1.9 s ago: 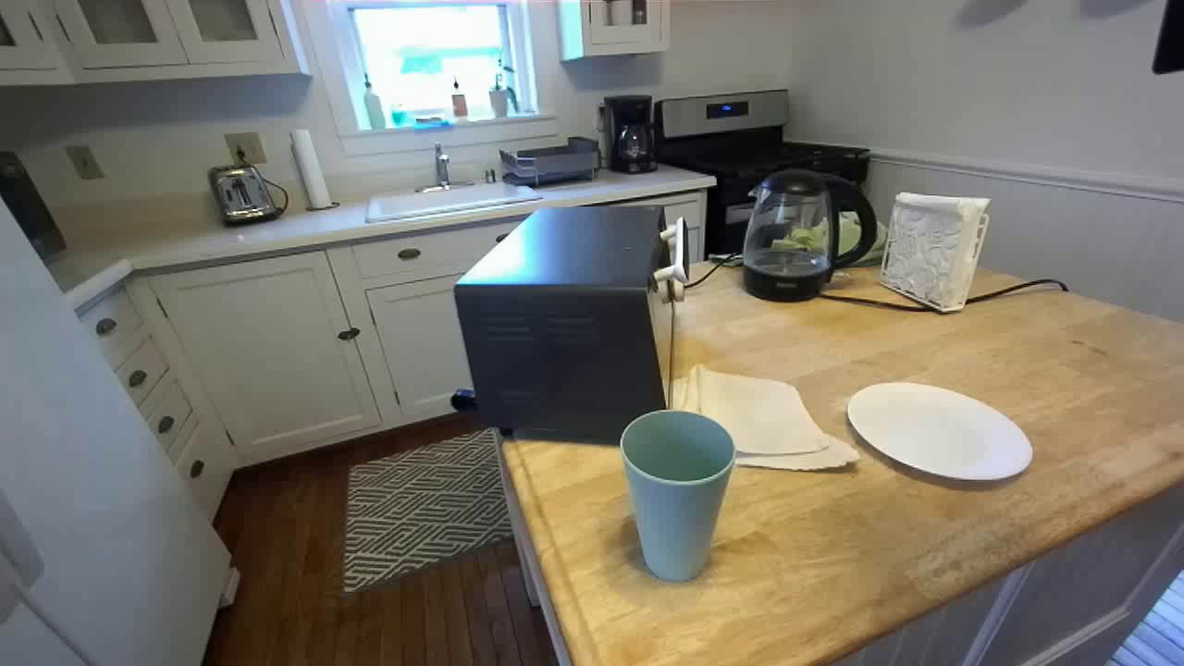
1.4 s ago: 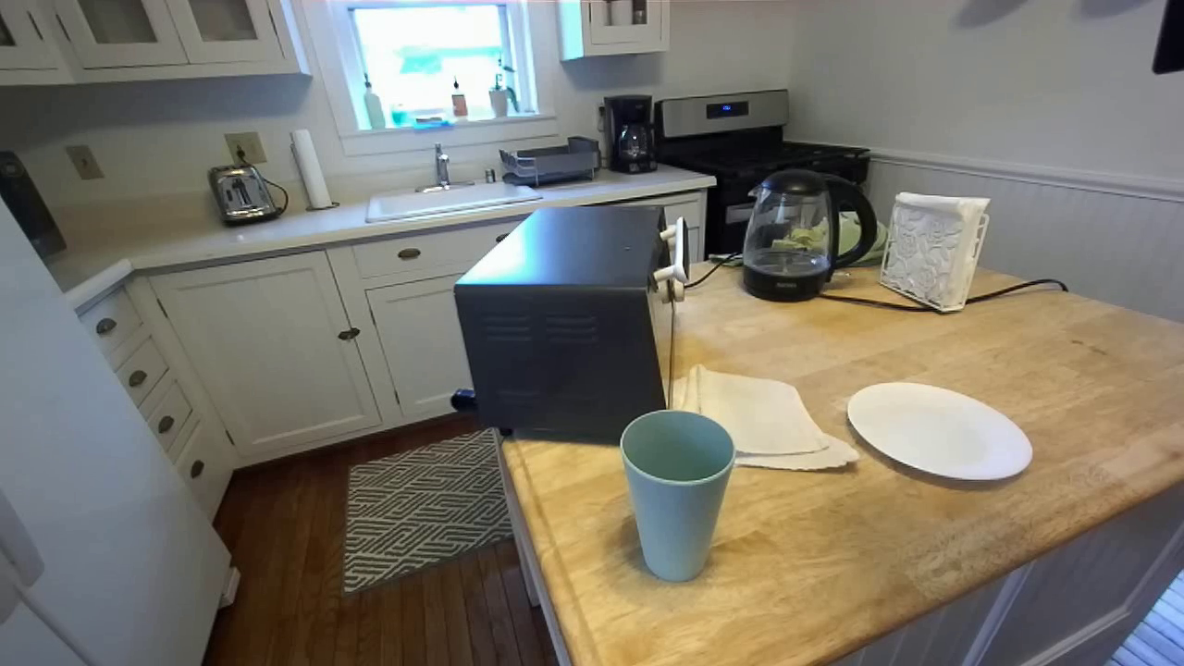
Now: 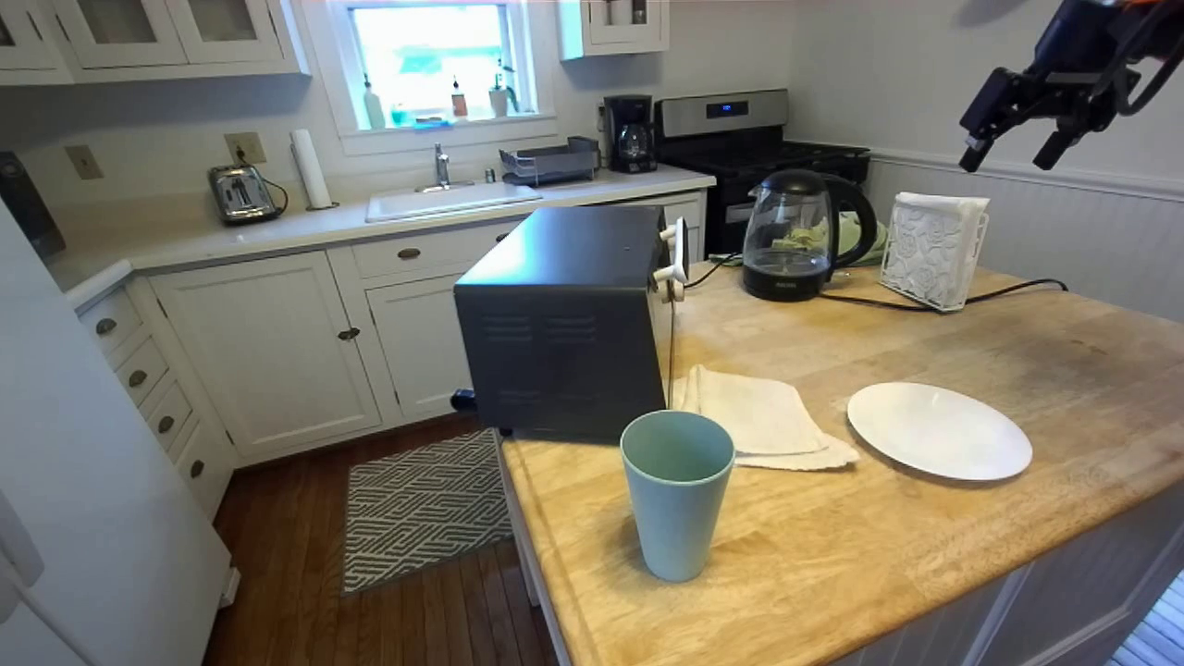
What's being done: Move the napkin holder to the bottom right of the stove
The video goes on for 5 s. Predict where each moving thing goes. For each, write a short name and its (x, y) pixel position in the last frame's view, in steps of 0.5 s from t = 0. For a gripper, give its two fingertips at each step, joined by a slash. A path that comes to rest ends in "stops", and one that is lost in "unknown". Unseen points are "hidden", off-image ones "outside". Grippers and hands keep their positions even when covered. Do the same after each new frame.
gripper: (1037, 166)/(968, 167) (1052, 194)/(983, 196) (1051, 191)/(983, 193) (1028, 214)/(962, 216) (1026, 251)/(961, 257) (1003, 277)/(944, 286) (970, 281)/(916, 288) (977, 275)/(923, 282) (950, 284)/(901, 291) (941, 274)/(896, 280) (949, 278)/(909, 281)

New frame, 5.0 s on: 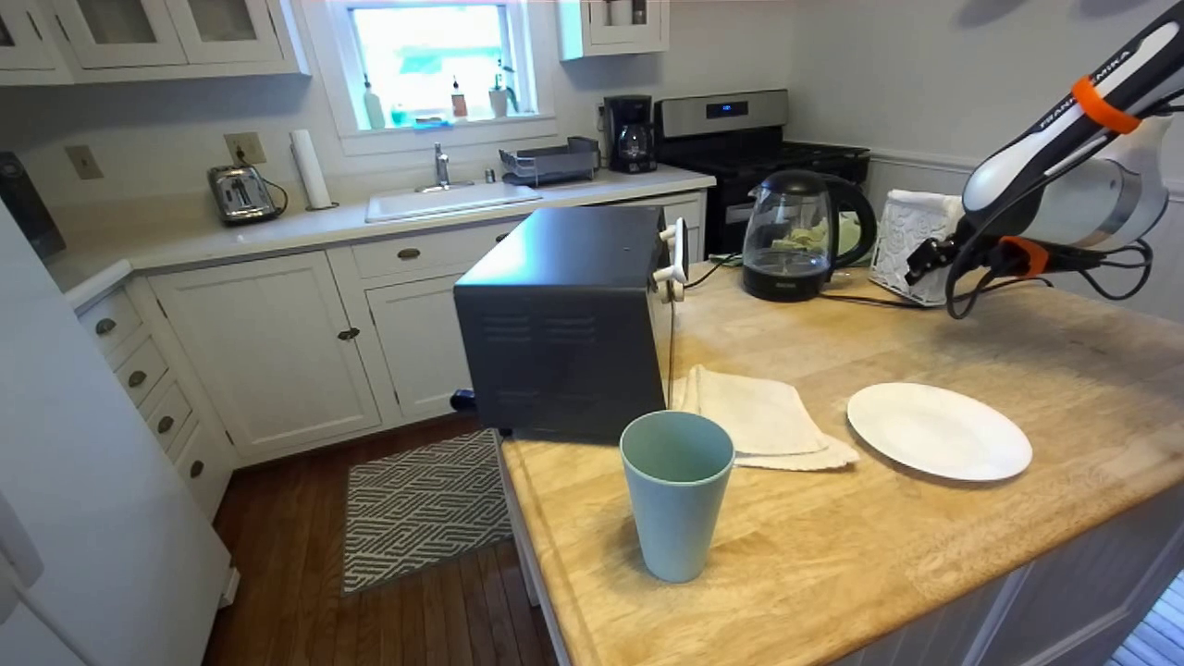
white napkin holder: (923, 248) (925, 238) (927, 229) (982, 205) (1080, 208) (1127, 249) (1112, 266) (1091, 273) stops
gripper: (949, 278)/(909, 281) (928, 286)/(907, 286) (938, 275)/(917, 275) (993, 253)/(970, 251) (1086, 257)/(1055, 256) (1148, 305)/(1110, 298) (1101, 319)/(1066, 305) (1096, 323)/(1047, 303) (1099, 333)/(1025, 310) (1067, 341)/(993, 323) (1075, 317)/(1003, 308)

